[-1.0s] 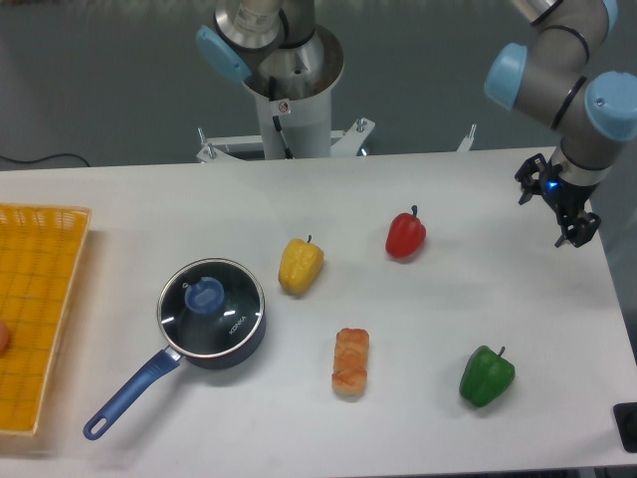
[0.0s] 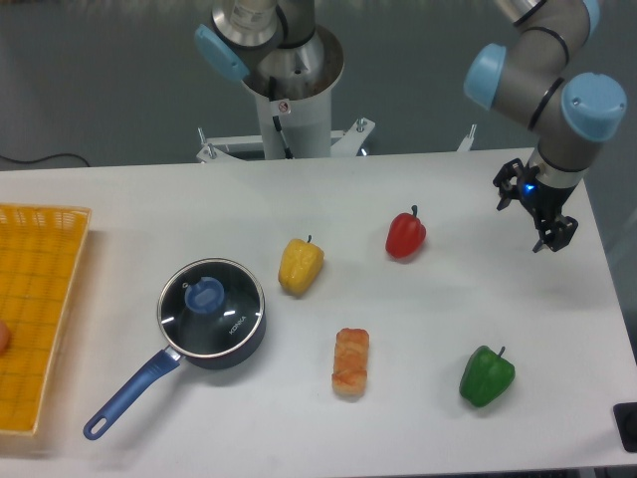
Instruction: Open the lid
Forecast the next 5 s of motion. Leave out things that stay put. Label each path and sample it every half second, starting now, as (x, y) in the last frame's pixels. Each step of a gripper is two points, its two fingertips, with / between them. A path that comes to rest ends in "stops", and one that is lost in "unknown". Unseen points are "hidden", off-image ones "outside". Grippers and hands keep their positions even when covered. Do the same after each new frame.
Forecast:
gripper: (536, 249)/(503, 210) (521, 241)/(484, 204) (490, 251)/(448, 216) (450, 253)/(407, 219) (387, 262)/(350, 225) (330, 276)/(296, 238) (287, 299)/(252, 261) (260, 318)/(227, 278) (249, 320)/(217, 281) (244, 315)/(212, 275) (228, 311)/(196, 272)

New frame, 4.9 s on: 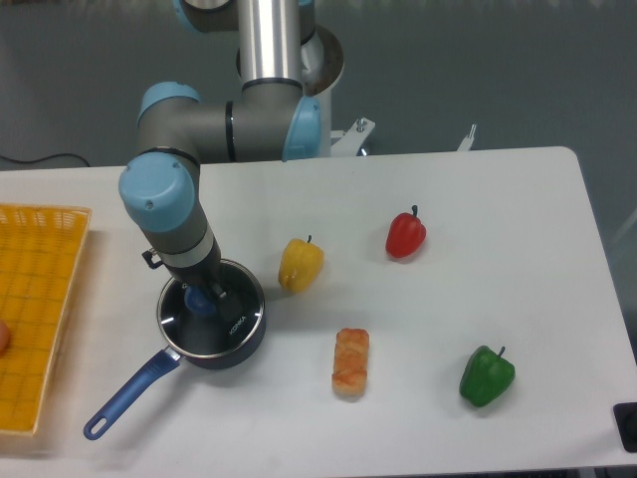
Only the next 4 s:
glass lid with blue knob: (211, 308) (211, 308) (211, 308) (211, 308) (211, 308) (210, 308) (210, 309) (215, 305) (232, 291)
gripper: (229, 312)/(197, 273) (223, 313)/(192, 274) (223, 315)/(192, 277) (223, 317)/(194, 280) (222, 315)/(196, 284) (219, 313)/(198, 287) (217, 310)/(200, 291) (221, 309)/(204, 290) (241, 291)/(223, 272)

